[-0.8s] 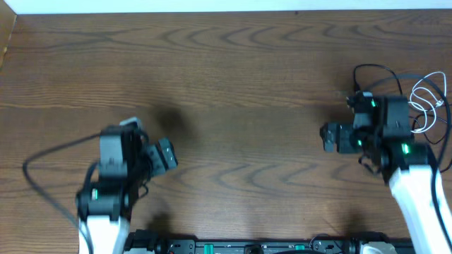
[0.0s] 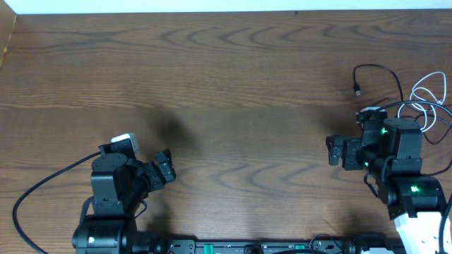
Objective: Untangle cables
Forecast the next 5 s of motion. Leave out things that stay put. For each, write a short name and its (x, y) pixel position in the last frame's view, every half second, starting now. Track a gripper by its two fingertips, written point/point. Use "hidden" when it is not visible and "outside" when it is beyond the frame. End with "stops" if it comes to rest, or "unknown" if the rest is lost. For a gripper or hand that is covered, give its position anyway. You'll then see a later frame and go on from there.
robot's left gripper: (134, 161)/(168, 152) (134, 161)/(168, 152) (134, 161)/(168, 152) (134, 161)/(168, 152) (134, 161)/(168, 152) (134, 161)/(168, 152) (134, 161)/(168, 152) (130, 165)/(166, 157) (117, 141)/(156, 138) (124, 137)/(164, 138) (128, 143)/(166, 144)
robot's right gripper: (328, 139)/(365, 138) (330, 139)/(367, 138) (341, 123)/(384, 117) (338, 132)/(382, 125) (329, 145)/(369, 138) stops

